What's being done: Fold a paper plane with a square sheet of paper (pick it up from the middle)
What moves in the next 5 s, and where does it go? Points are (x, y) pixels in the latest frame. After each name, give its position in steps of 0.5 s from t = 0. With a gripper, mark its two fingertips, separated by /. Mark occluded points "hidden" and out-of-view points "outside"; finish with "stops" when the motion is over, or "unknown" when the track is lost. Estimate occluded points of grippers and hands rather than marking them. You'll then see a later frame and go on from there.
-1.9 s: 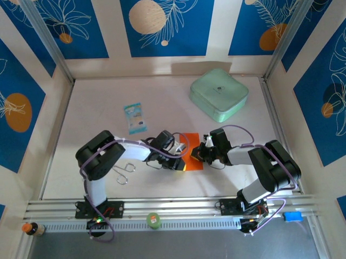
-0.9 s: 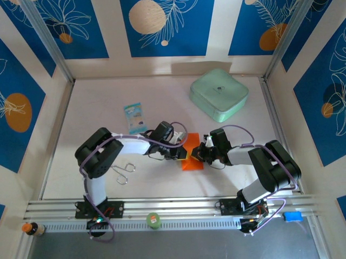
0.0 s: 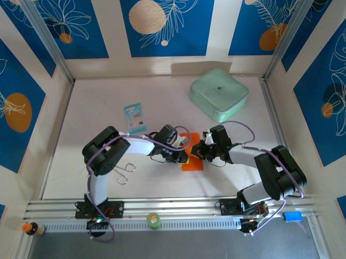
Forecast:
robot's left gripper: (188, 163)/(188, 163) (188, 163)/(188, 163) (187, 164)/(187, 164) (186, 164)/(186, 164) (192, 158)/(192, 158) (192, 162)/(192, 162) (188, 165)/(189, 165) (182, 170)/(183, 170) (186, 163)/(186, 163) stops
robot's right gripper: (191, 152)/(191, 152) (196, 151)/(196, 151) (198, 146)/(198, 146) (194, 153)/(194, 153) (194, 152)/(194, 152) (194, 152)/(194, 152) (194, 152)/(194, 152) (194, 152)/(194, 152) (194, 150)/(194, 150) (197, 155)/(200, 157) (197, 165)/(198, 165)

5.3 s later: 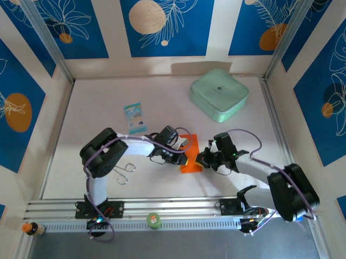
robot's left gripper: (187, 164)/(187, 164) (187, 164)/(187, 164) (188, 166)/(188, 166) (183, 174)/(183, 174) (185, 170)/(186, 170) (183, 173)/(183, 173) (184, 168)/(184, 168) (189, 158)/(189, 158) (186, 162)/(187, 162) stops
robot's right gripper: (196, 161)/(196, 161) (192, 156)/(192, 156) (192, 156)/(192, 156) (192, 156)/(192, 156) (192, 156)/(192, 156) (192, 156)/(192, 156) (192, 156)/(192, 156) (195, 151)/(198, 153) (195, 164)/(201, 167) (194, 164)/(200, 168) (192, 153)/(198, 158)

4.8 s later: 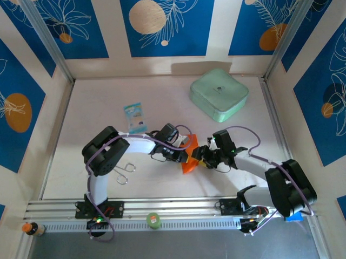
orange paper sheet: (188, 154) (189, 153) (188, 153) (190, 152) (194, 151) (188, 150) (179, 149) stops
robot's left gripper: (187, 161)/(187, 161) (187, 161)/(187, 161) (187, 161)/(187, 161) (183, 150)/(186, 151) (154, 137)/(163, 139) (112, 137)/(131, 134) (122, 143)/(141, 142) (153, 147)/(163, 145) (163, 150)/(169, 147) (167, 152)/(171, 150) (166, 154)/(170, 152)
robot's right gripper: (192, 156)/(199, 161) (193, 153)/(197, 157) (194, 152)/(196, 153) (192, 149)/(192, 149) (196, 141)/(196, 141) (188, 146)/(188, 146) (170, 146)/(178, 145) (192, 148)/(193, 148) (188, 153)/(188, 153) (185, 153)/(185, 153) (185, 153)/(185, 153)

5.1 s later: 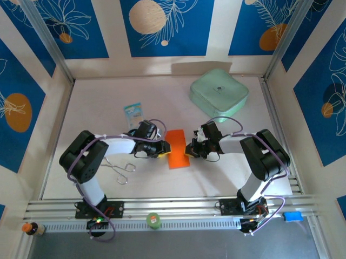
robot's right gripper: (185, 153)/(185, 153) (185, 153)/(185, 153) (185, 153)/(186, 154) (173, 155)/(180, 151) (166, 170)/(171, 159) (168, 169)/(173, 159) (170, 165)/(173, 159) (172, 161)/(174, 159) stops

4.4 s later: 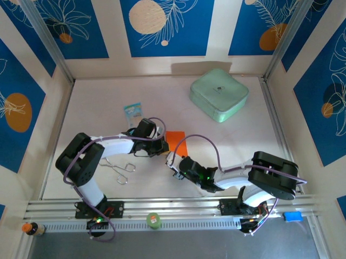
robot's left gripper: (169, 151)/(169, 151) (169, 151)/(169, 150) (158, 147)/(165, 145) (162, 143)/(165, 142) (171, 143)/(172, 143) (172, 146)/(173, 146) stops
robot's right gripper: (172, 161)/(174, 159) (174, 160)/(174, 160) (177, 158)/(177, 158) (175, 163)/(175, 163) (174, 162)/(174, 162) (174, 158)/(174, 158) (177, 157)/(177, 157) (179, 156)/(179, 156) stops

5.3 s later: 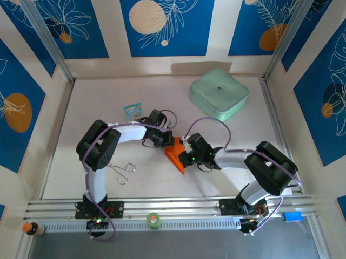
robot's left gripper: (173, 145)/(173, 145) (172, 145)/(174, 145) (169, 139)/(172, 139) (169, 153)/(169, 153) (174, 155)/(174, 154) (175, 155)/(175, 155) (172, 159)/(172, 159) stops
robot's right gripper: (181, 157)/(181, 157) (180, 157)/(180, 157) (180, 156)/(180, 156) (179, 156)/(180, 156) (179, 156)/(180, 156) (180, 156)/(180, 156) (180, 156)/(180, 156) (181, 152)/(185, 151) (173, 164)/(173, 164) (172, 167)/(172, 167) (175, 169)/(175, 169)

